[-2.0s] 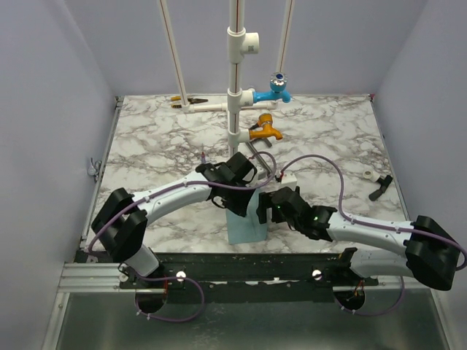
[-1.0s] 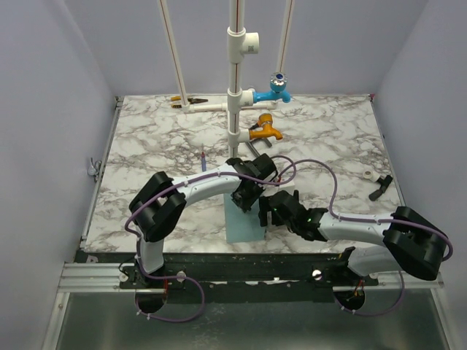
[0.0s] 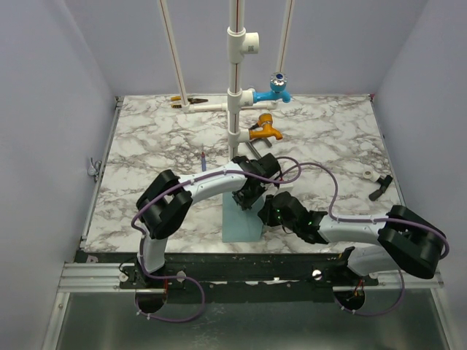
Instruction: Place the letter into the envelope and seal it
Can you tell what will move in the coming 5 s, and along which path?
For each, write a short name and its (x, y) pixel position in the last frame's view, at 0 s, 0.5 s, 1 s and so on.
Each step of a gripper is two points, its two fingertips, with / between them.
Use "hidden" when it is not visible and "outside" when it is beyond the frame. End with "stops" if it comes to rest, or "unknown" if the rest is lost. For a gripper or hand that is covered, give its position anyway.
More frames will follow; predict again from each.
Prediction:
teal envelope: (242, 214) (244, 221) (244, 221) (244, 220) (244, 219) (244, 215) (247, 214) (252, 214) stops
robot's left gripper: (241, 207)/(243, 209) (241, 216)/(243, 218) (241, 216)/(243, 218) (240, 217)/(242, 220) (243, 214)/(245, 216) (241, 207)/(243, 209) (244, 199)/(246, 201) (237, 209)/(239, 212) (217, 220)/(217, 223) (224, 213)/(225, 216) (225, 215)/(226, 218)
robot's right gripper: (259, 213)/(262, 212) (262, 211)/(262, 211) (262, 211)/(262, 211) (262, 211)/(262, 211) (262, 211)/(262, 211) (262, 210)/(262, 210) (265, 209)/(265, 209) (262, 208)/(273, 206) (269, 194)/(273, 193) (283, 202)/(283, 202) (268, 201)/(268, 201)

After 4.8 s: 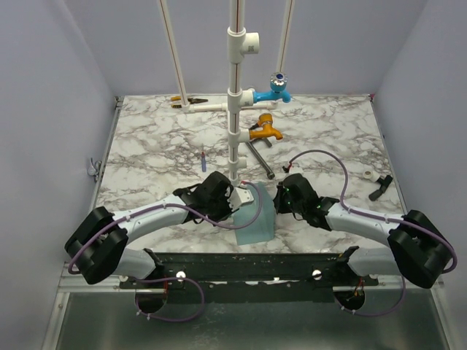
robot's left gripper: (225, 215)/(226, 218) (227, 214)/(228, 217) (228, 212)/(228, 215) (228, 212)/(229, 215) (228, 212)/(229, 215) (228, 211)/(229, 214) (228, 211)/(229, 214) (228, 211)/(229, 214) (228, 211)/(229, 213) (228, 211)/(228, 214) (229, 191)/(230, 193)
robot's right gripper: (273, 202)/(273, 202) (259, 207)/(259, 206) (250, 208)/(250, 208) (246, 207)/(246, 207) (250, 206)/(250, 206) (251, 207)/(251, 207) (251, 213)/(251, 213) (246, 207)/(246, 207) (246, 202)/(246, 202) (249, 201)/(249, 201) (244, 188)/(251, 184)

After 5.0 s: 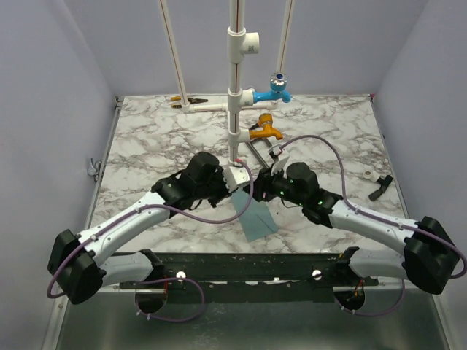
green and white glue stick: hidden (222, 199) (221, 208) (221, 215) (219, 211) (218, 202) (215, 193) (214, 189) (214, 187) (219, 198) (227, 212)
robot's left gripper: (229, 191)/(231, 194) (221, 199)/(222, 202) (221, 216)/(222, 219) (222, 215)/(222, 218) (220, 210)/(222, 227) (200, 177)/(205, 204) (205, 178)/(205, 189) (203, 176)/(203, 182) (205, 180)/(205, 181) (204, 191)/(204, 193) (221, 216)/(221, 219)
robot's right gripper: (244, 188)/(250, 184) (237, 203)/(246, 181) (224, 229)/(223, 206) (221, 219)/(221, 214) (222, 215)/(223, 211) (222, 210)/(223, 206) (214, 200)/(216, 197) (214, 196)/(215, 194) (212, 194)/(213, 191) (214, 196)/(215, 192) (231, 214)/(231, 210)

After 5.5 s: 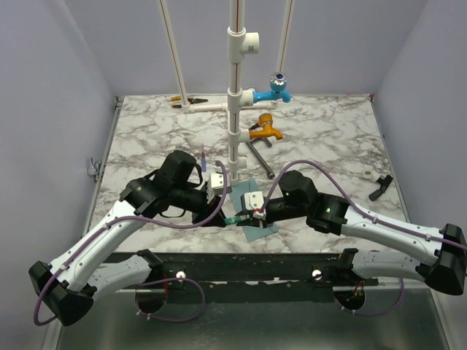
green and white glue stick: (236, 219) (228, 204) (223, 197) (217, 189) (219, 199) (224, 214) (220, 214) (212, 210) (208, 204) (204, 204) (202, 206)
robot's left gripper: (226, 221)/(227, 225) (206, 188)/(210, 217) (199, 169)/(204, 186) (206, 178)/(207, 183) (207, 186)/(207, 187) (218, 220)/(218, 221) (216, 204)/(221, 228) (211, 198)/(215, 209) (211, 202)/(213, 205) (213, 207)/(214, 210) (208, 205)/(209, 208)
robot's right gripper: (236, 220)/(236, 215) (231, 200)/(233, 196) (220, 193)/(222, 191) (216, 195)/(218, 192) (217, 196)/(219, 193) (229, 221)/(229, 216) (222, 219)/(222, 214) (214, 215)/(216, 212) (214, 214)/(222, 197) (266, 178)/(291, 172) (288, 193)/(305, 192)

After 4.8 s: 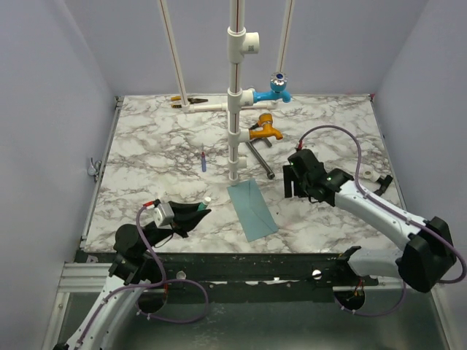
green and white glue stick: (202, 206) (202, 206) (201, 205) (201, 205) (203, 211) (206, 220) (205, 218) (205, 216) (206, 218) (209, 225) (209, 225)
small clear glue cap: hidden hidden hidden hidden hidden (250, 193) (252, 185) (246, 187) (239, 201) (227, 220) (222, 221)
white pipe frame with taps: (235, 102) (235, 102) (235, 102) (235, 102) (218, 107) (196, 113) (200, 111) (208, 113) stops
robot's left gripper: (208, 204)/(210, 207) (207, 204)/(209, 207) (207, 204)/(208, 206) (206, 203)/(208, 206) (208, 207)/(210, 210) (213, 218)/(214, 222) (212, 216)/(213, 219) (211, 214)/(213, 217) (212, 216)/(213, 219) (218, 223)/(219, 226) (218, 223)/(219, 226)
robot's right gripper: (289, 190)/(310, 188) (287, 194)/(300, 192) (287, 196)/(297, 195) (289, 197)/(295, 197) (281, 197)/(282, 196) (253, 194)/(254, 193) (255, 186)/(256, 185) (248, 188)/(249, 187) (245, 199)/(246, 198) (230, 218)/(230, 217) (226, 218)/(226, 217)

